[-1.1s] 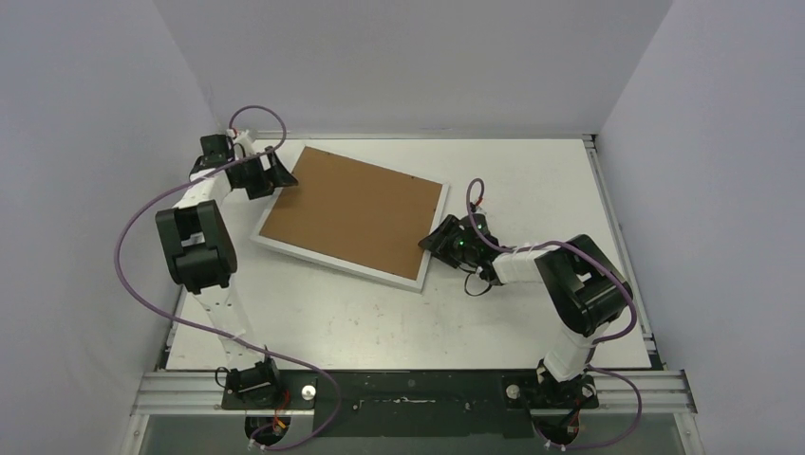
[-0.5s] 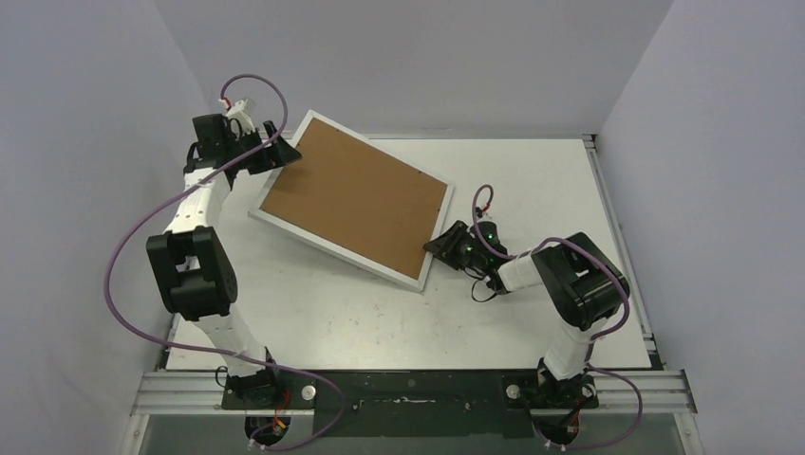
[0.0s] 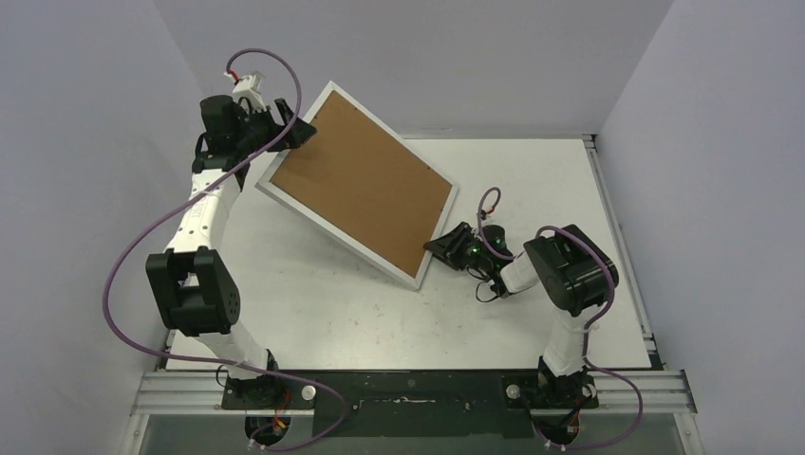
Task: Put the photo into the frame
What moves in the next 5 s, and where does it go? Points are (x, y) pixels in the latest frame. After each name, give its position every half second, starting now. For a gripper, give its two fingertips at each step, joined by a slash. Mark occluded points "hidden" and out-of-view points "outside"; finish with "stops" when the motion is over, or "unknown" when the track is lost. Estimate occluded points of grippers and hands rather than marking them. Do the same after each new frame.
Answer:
white picture frame with sunset photo: (367, 187) (380, 177) (407, 174) (421, 176) (428, 177) (435, 178) (442, 178) (444, 194) (440, 215) (434, 229) (430, 229)
robot's left gripper: (297, 133)/(319, 131) (322, 111)/(341, 110) (387, 101)/(400, 106) (418, 144)/(426, 141) (434, 146)/(449, 147) (451, 150)/(473, 156) (444, 150)/(466, 155) (454, 171)/(480, 180) (438, 178)/(466, 186) (368, 192)/(395, 192) (330, 187)/(358, 185)
robot's right gripper: (425, 247)/(430, 252) (426, 247)/(431, 252) (424, 247)/(429, 253) (421, 246)/(426, 252) (422, 247)/(427, 252) (429, 244)/(436, 252) (440, 243)/(448, 251) (452, 218)/(463, 231) (461, 238)/(471, 256) (466, 261)/(476, 280) (473, 257)/(488, 280)

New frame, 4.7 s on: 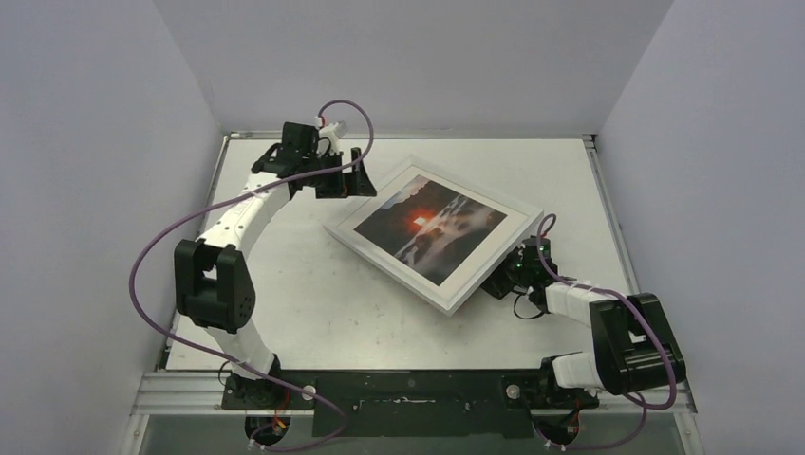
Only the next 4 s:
white picture frame with sunset photo: (431, 230) (429, 228) (430, 234) (431, 247) (420, 243) stops
robot's left gripper: (348, 194)/(376, 192) (328, 195)/(357, 195) (320, 207)/(349, 209) (319, 208)/(347, 210) (317, 205)/(345, 206) (271, 199)/(302, 194) (267, 248)/(299, 242) (268, 242)/(303, 240) (265, 231)/(301, 228)
robot's right gripper: (468, 260)/(477, 279) (477, 265)/(497, 288) (483, 285)/(510, 309) (499, 322)/(531, 342) (508, 307)/(544, 317) (504, 223)/(536, 237) (529, 227)/(563, 239) (529, 237)/(563, 246) (528, 229)/(562, 237)

